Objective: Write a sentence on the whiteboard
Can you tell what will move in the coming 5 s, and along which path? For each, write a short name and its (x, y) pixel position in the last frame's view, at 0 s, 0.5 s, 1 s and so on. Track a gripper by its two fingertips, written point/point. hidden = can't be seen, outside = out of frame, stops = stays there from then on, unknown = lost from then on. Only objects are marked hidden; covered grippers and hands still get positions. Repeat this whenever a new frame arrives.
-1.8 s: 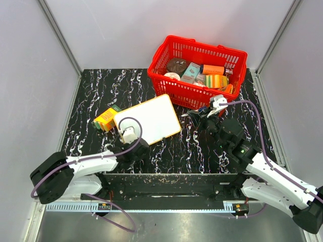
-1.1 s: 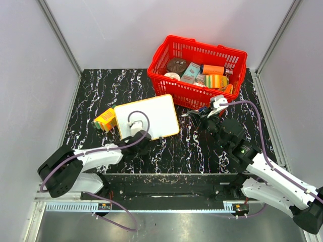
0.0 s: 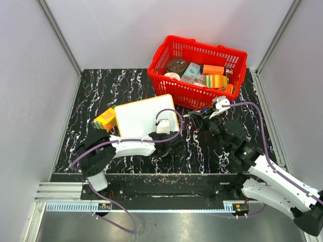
yellow-framed whiteboard: (147, 119) (147, 119) (152, 120) (157, 121) (166, 123) (174, 124) stops
robot's left gripper: (159, 146)/(168, 146) (159, 143)/(163, 143) (162, 140)/(164, 140) (163, 142)/(165, 141) (177, 149)/(179, 149) (179, 150)/(189, 151) (179, 157)/(196, 162) (149, 130)/(165, 130) (133, 126)/(143, 124) (144, 125)/(149, 126) (148, 122)/(151, 122)

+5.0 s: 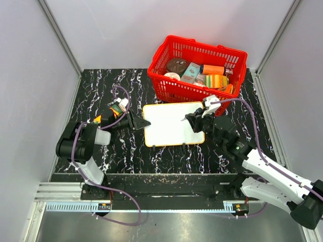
blue marker pen: (194, 115) (193, 115) (188, 114) (180, 113) (173, 112) (172, 107) (169, 106) (168, 106) (167, 107) (168, 109) (169, 110)
robot's right gripper: (188, 114)/(188, 114) (187, 114)/(188, 114) (185, 114)/(186, 114) (179, 115)/(180, 115) (167, 111)/(167, 111) (166, 106)/(167, 106) (164, 104)/(164, 104) (164, 105)/(164, 105) (162, 107)/(162, 107) (161, 110)/(162, 110) (164, 111)/(164, 111)

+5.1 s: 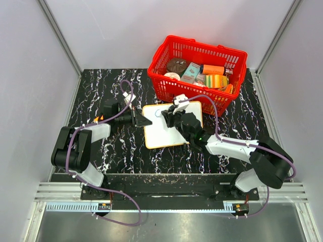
blue marker pen: (169, 110) (171, 109) (171, 109) (172, 110) (173, 112) (177, 108) stops
robot's right gripper: (164, 111)/(164, 111) (166, 109)/(166, 109) (166, 109)/(166, 109) (166, 110)/(166, 110) (168, 113)/(168, 112) (173, 107)/(173, 107) (172, 107)/(172, 107) stops

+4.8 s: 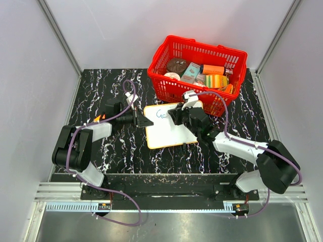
robot's right gripper: (171, 110)/(171, 110) (172, 109)/(172, 109) (172, 108)/(172, 108) (174, 104)/(174, 104) (175, 107)/(176, 107) (175, 108)/(176, 108) (174, 108)/(175, 108) (174, 110)/(174, 110) (175, 110)/(176, 110) stops

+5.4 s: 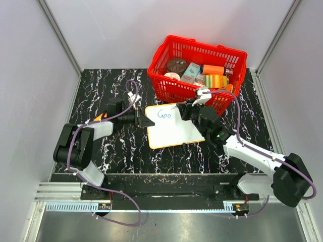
robot's right gripper: (179, 103)/(180, 103) (186, 104)/(186, 104) (184, 107)/(184, 107) (180, 108)/(181, 108) (181, 107)/(181, 107) (181, 106)/(181, 106) (180, 106)/(180, 106) (179, 107)/(179, 107) (179, 110)/(179, 110) (180, 110)/(181, 110) (182, 108)/(182, 108)

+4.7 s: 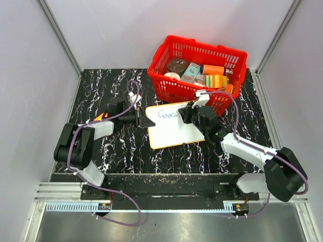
blue marker pen: (185, 108) (187, 107) (186, 103) (185, 102) (185, 104) (185, 106) (186, 109) (187, 110) (189, 108) (191, 107) (192, 106)
robot's right gripper: (181, 109)/(181, 109) (183, 107)/(183, 107) (182, 101)/(182, 101) (181, 102)/(181, 102) (180, 103)/(180, 103) (181, 106)/(181, 106) (181, 109)/(181, 109) (183, 111)/(183, 111) (187, 105)/(187, 105) stops

